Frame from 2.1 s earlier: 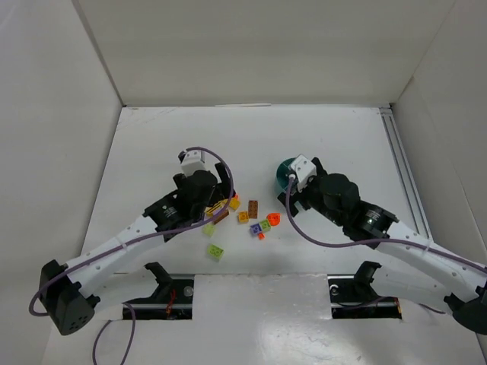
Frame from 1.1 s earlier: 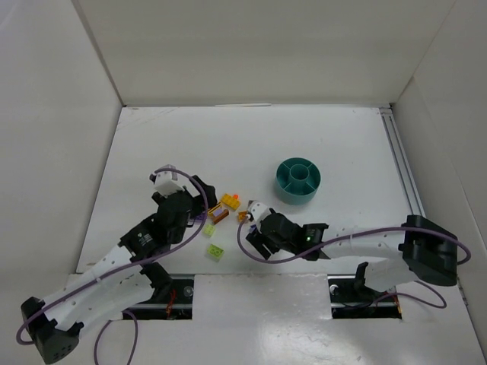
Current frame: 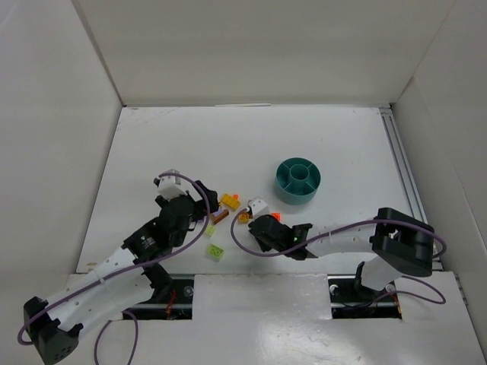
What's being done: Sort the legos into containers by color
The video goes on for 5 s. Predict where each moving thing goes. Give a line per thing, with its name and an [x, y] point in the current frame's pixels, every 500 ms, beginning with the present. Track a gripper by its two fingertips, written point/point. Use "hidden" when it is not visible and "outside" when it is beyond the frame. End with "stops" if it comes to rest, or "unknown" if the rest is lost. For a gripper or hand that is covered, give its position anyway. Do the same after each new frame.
robot's left gripper: [189, 200]/[215, 192] [193, 200]/[218, 193] [215, 205]/[240, 206] [224, 213]/[249, 217] [233, 217]/[258, 224] [243, 225]/[266, 236] [248, 222]/[265, 231] [254, 231]/[263, 237] [254, 229]/[264, 234] [267, 165]/[279, 167] [278, 167]/[289, 170]
robot's right gripper: [256, 237]/[259, 235] [263, 215]/[266, 213] [299, 180]/[302, 178] [298, 182]/[305, 179] [294, 184]/[313, 174] [314, 189]/[336, 180] [316, 193]/[337, 184] [317, 192]/[339, 183] [321, 193]/[343, 184] [323, 197]/[346, 188] [325, 199]/[347, 189]

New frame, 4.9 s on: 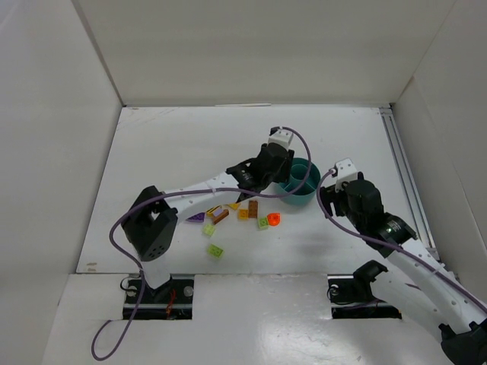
robot's left gripper: [277, 166]/[288, 169] [279, 164]/[289, 167] [282, 163]/[293, 167] [278, 162]/[297, 169] [274, 155]/[300, 165] [285, 180]/[310, 195] [285, 186]/[311, 201] [279, 174]/[307, 184] [277, 173]/[305, 183] [262, 181]/[290, 189] [234, 203]/[262, 207]
robot's right gripper: [324, 198]/[347, 189] [325, 199]/[348, 190] [326, 199]/[349, 190] [327, 200]/[350, 191] [327, 201]/[351, 191] [338, 203]/[368, 197] [351, 205]/[382, 206] [343, 206]/[373, 202] [335, 206]/[364, 200] [305, 220]/[326, 203] [278, 233]/[291, 213]

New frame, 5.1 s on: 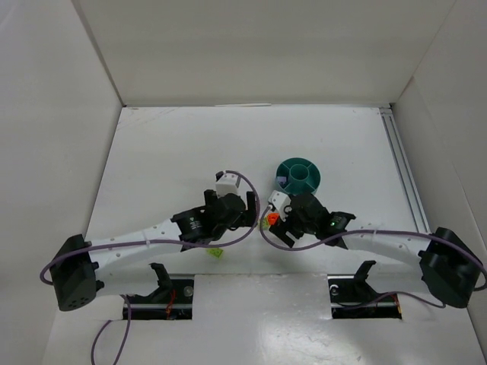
round orange lego: [273, 219] hidden [273, 220] [273, 221] [273, 221] [275, 212] [279, 201] hidden hidden hidden hidden
robot's left gripper: [227, 208]/[255, 211] [217, 211]/[245, 210] [211, 214]/[239, 212] [210, 214]/[237, 212] [209, 214]/[237, 212] [209, 214]/[237, 212] [208, 212]/[236, 209] [209, 207]/[236, 204] [208, 205]/[235, 203] [208, 205]/[236, 203] [212, 208]/[239, 206]
robot's right gripper: [277, 235]/[288, 215] [269, 229]/[278, 212] [268, 221]/[272, 216] [270, 220]/[272, 216] [270, 220]/[271, 217] [270, 212]/[272, 210] [284, 193]/[286, 190] [299, 184]/[301, 181] [296, 180]/[300, 177] [292, 187]/[305, 176] [273, 216]/[279, 206]

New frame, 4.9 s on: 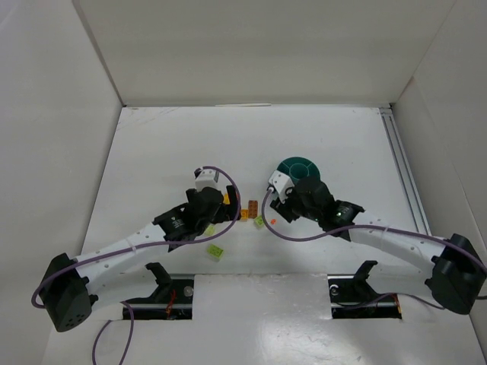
robot's left gripper: [212, 206]/[239, 205] [211, 211]/[238, 209] [212, 212]/[238, 209] [210, 214]/[236, 210] [210, 214]/[236, 210] [212, 202]/[239, 199] [216, 195]/[242, 193] [225, 188]/[246, 191] [227, 188]/[240, 191] [231, 194]/[238, 195] [234, 195]/[237, 195]
robot's right gripper: [275, 207]/[282, 196] [274, 223]/[279, 216] [271, 224]/[276, 217] [270, 220]/[272, 218] [275, 206]/[278, 203] [300, 185]/[303, 183] [298, 188]/[309, 181] [300, 184]/[313, 176] [306, 188]/[320, 181] [309, 192]/[323, 185] [312, 191]/[327, 184]

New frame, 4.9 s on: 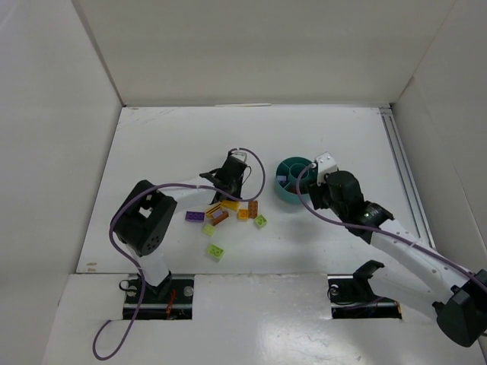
robot's left gripper: [234, 195]/[237, 195] [241, 185]/[244, 186] [283, 177]/[287, 178] [293, 181]/[297, 183] [290, 179]/[299, 183] [219, 163]/[246, 160] [195, 180]/[220, 170] [182, 193]/[205, 179] stops
robot's right gripper: [311, 191]/[326, 184] [318, 192]/[334, 185] [331, 196]/[360, 191] [336, 198]/[366, 195] [336, 199]/[365, 195] [303, 199]/[325, 182] [252, 192]/[260, 169] [236, 210]/[241, 188] [232, 211]/[238, 189] [230, 207]/[234, 193] [225, 205]/[227, 197]

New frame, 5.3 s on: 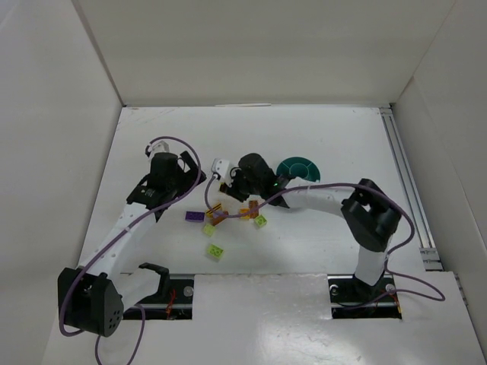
long yellow lego: [228, 190] [286, 148] [294, 148] [294, 151] [293, 152] [292, 154] [291, 154] [290, 155] stops
robot's left gripper: [181, 188]/[203, 174] [187, 186]/[209, 174] [189, 187]/[211, 175] [189, 186]/[211, 175] [189, 185]/[212, 173] [188, 185]/[211, 173] [188, 184]/[211, 172] [190, 180]/[213, 169] [218, 154]/[240, 148] [251, 148]/[268, 147] [273, 154]/[283, 154]
robot's right gripper: [227, 192]/[230, 183] [282, 152]/[288, 145] [291, 151]/[298, 145] [291, 156]/[298, 150] [291, 156]/[297, 150] [290, 158]/[296, 152] [288, 159]/[294, 152] [287, 158]/[294, 151] [286, 161]/[290, 155] stops

